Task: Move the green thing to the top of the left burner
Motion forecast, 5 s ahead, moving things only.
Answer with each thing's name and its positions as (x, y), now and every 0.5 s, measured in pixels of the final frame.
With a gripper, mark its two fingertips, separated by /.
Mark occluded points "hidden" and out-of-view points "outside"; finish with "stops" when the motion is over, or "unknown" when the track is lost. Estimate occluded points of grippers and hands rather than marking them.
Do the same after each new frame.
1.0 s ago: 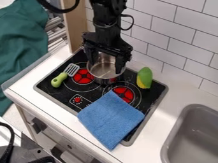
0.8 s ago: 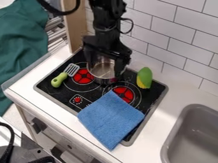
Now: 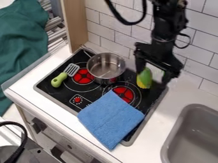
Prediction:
green and yellow toy corn: (144, 78) (144, 78) (144, 78) (146, 79) (134, 64) (93, 64) (81, 75) (83, 80) stops
black robot gripper: (139, 73)/(163, 86) (135, 72)/(158, 83) (134, 75)/(156, 84) (137, 77)/(155, 84) (124, 62)/(143, 71) (83, 64)/(103, 71) (70, 76)/(90, 81) (72, 82)/(91, 85) (70, 80)/(91, 83) (68, 72)/(92, 76) (71, 62)/(96, 67)

